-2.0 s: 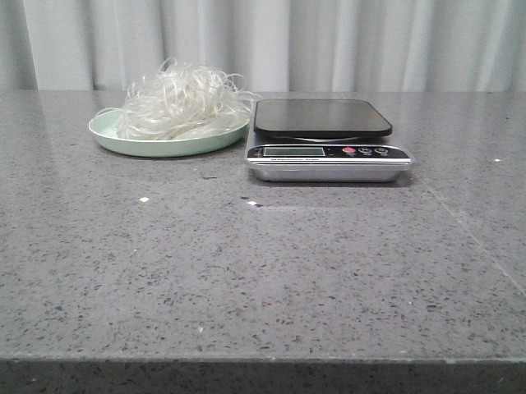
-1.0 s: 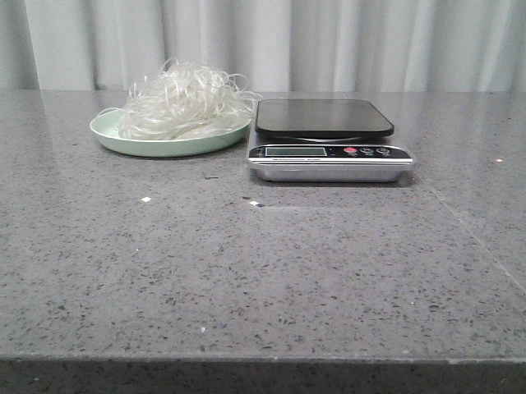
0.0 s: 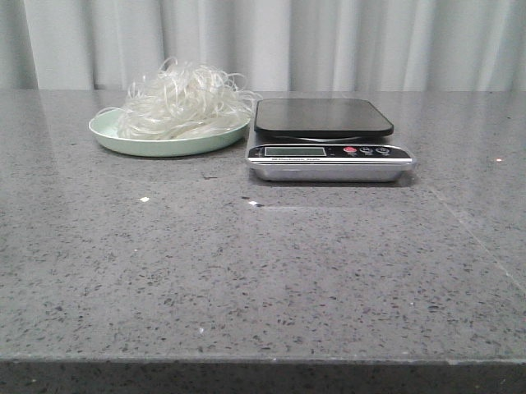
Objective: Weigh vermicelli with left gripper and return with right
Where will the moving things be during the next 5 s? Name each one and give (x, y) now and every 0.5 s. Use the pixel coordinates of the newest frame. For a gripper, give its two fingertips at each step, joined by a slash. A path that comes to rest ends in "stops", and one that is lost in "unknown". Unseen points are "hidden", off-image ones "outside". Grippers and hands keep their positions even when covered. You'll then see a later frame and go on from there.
white vermicelli bundle: (184, 104) (184, 104) (184, 104) (184, 105) (195, 101) (260, 73) (318, 56) (323, 85) stops
left gripper: outside outside (110, 13)/(185, 15) (149, 80)/(211, 84) (159, 88)/(197, 98) outside outside outside outside outside outside

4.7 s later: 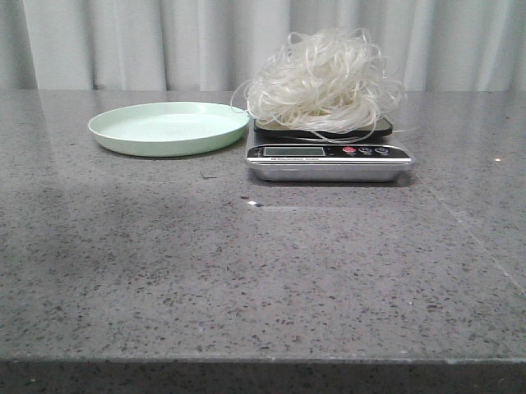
white vermicelli bundle: (325, 85) (325, 85) (325, 85) (325, 85) (325, 85) (325, 85) (325, 85) (323, 87) (292, 86) (207, 80) (173, 93)
pale green plate: (168, 129) (168, 129) (168, 129) (168, 129) (168, 129) (168, 129) (168, 129) (168, 129) (164, 129) (157, 129) (146, 129)
digital kitchen scale: (328, 140) (328, 140) (328, 140) (328, 140) (328, 140) (328, 140) (328, 140) (327, 140) (322, 140) (314, 140) (310, 140)
right gripper: outside outside outside outside outside outside outside (297, 50)/(355, 46) (279, 52)/(312, 54) (188, 30)/(216, 38) (140, 43)/(184, 59)

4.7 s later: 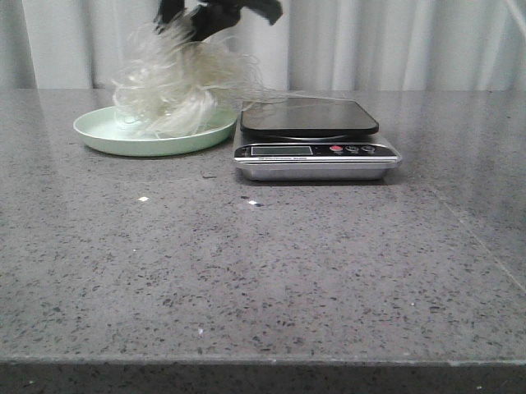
white vermicelli bundle: (182, 85) (167, 98) stops
pale green plate: (155, 129) (140, 129) stops
right gripper: (161, 34)/(188, 43) (127, 49)/(182, 70) outside outside outside outside outside outside outside outside outside

